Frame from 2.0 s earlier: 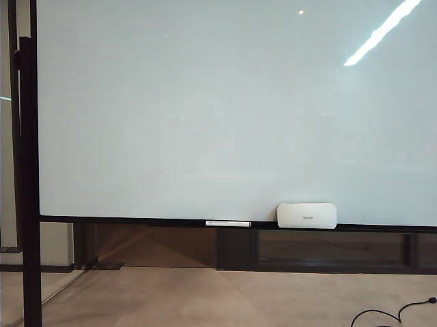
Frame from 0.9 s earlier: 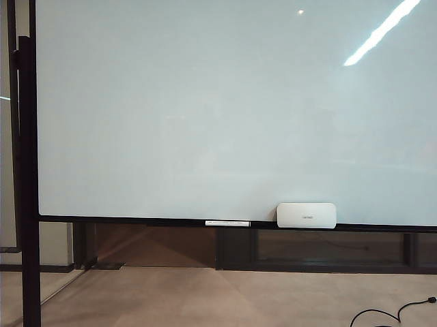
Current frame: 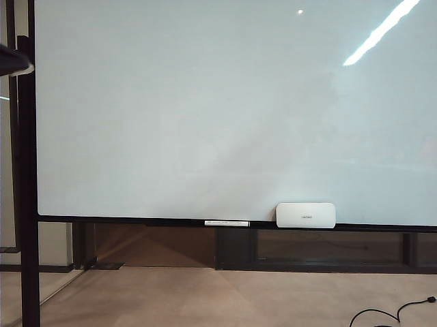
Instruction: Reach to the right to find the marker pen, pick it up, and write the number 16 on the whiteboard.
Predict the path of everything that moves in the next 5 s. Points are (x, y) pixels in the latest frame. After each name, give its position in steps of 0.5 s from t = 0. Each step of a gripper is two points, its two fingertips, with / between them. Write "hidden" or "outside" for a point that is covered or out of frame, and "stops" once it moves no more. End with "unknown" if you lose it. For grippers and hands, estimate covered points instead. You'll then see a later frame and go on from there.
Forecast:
robot's left gripper: (61, 95)/(62, 95) (108, 92)/(108, 92) (131, 80)/(131, 80) (135, 108)/(135, 108) (147, 130)/(147, 130) (159, 134)/(159, 134) (167, 159)/(167, 159) (167, 163)/(167, 163) (166, 163)/(166, 163) (164, 163)/(164, 163) (162, 163)/(162, 163)

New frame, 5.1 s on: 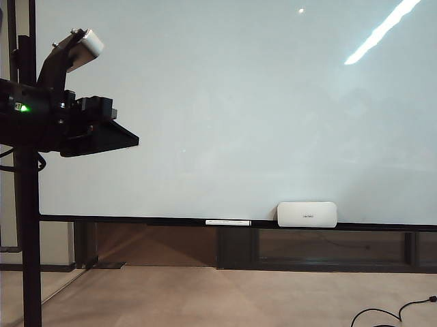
robot's left gripper: (162, 163)/(162, 163) (161, 163)/(161, 163) (160, 167)/(160, 167) (158, 171)/(158, 171) stops

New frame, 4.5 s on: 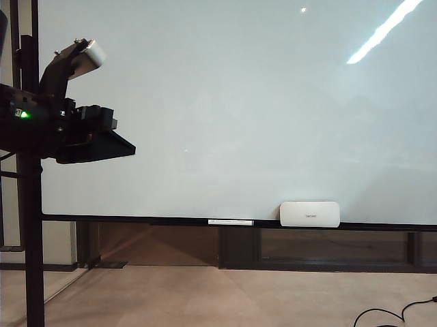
robot's left gripper: (158, 172)/(158, 172) (158, 172)/(158, 172) (158, 172)/(158, 172) (158, 172)/(158, 172) (158, 172)/(158, 172) (157, 176)/(157, 176) (173, 145)/(173, 145) outside outside stops

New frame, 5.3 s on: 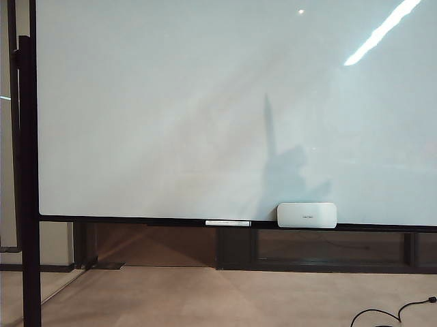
white marker pen: hidden hidden hidden hidden hidden (261, 8) (258, 12) (261, 37) (260, 63) (261, 63) hidden
robot's right gripper: outside outside outside outside outside (267, 6)/(273, 7) (266, 11)/(272, 12) (267, 44)/(273, 45) (265, 74)/(271, 75) (265, 71)/(271, 72) (273, 2)/(279, 3)

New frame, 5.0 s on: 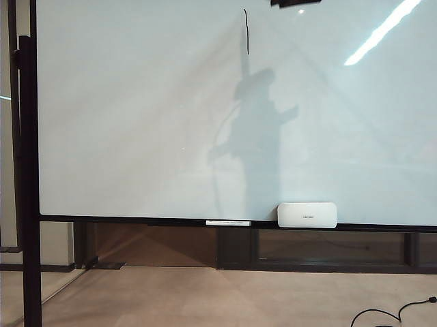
white marker pen: hidden (261, 0) hidden hidden hidden hidden hidden hidden hidden (292, 3) (293, 2)
robot's right gripper: (273, 3)/(279, 5) (268, 3)/(274, 5) outside outside outside outside outside (299, 0)/outside (300, 0)/outside (298, 7)/(304, 6) (299, 7)/(306, 7)

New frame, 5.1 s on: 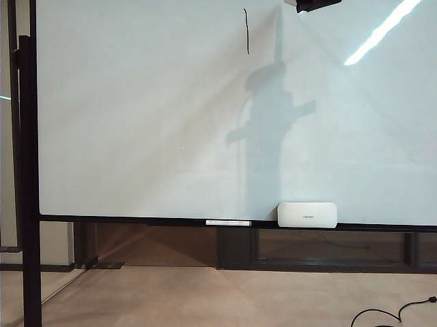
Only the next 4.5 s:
white marker pen: (294, 2) (293, 11) (294, 12) (293, 14) (292, 16) (286, 18) (281, 19) (280, 19) (279, 30) (279, 49)
robot's right gripper: (299, 8)/(306, 7) (299, 16)/(305, 16) (300, 18)/(307, 18) (298, 23)/(305, 22) (298, 23)/(305, 23) (292, 27)/(298, 27) (285, 27)/(292, 27) (285, 27)/(291, 27) (285, 32)/(291, 32) (284, 61)/(290, 60)

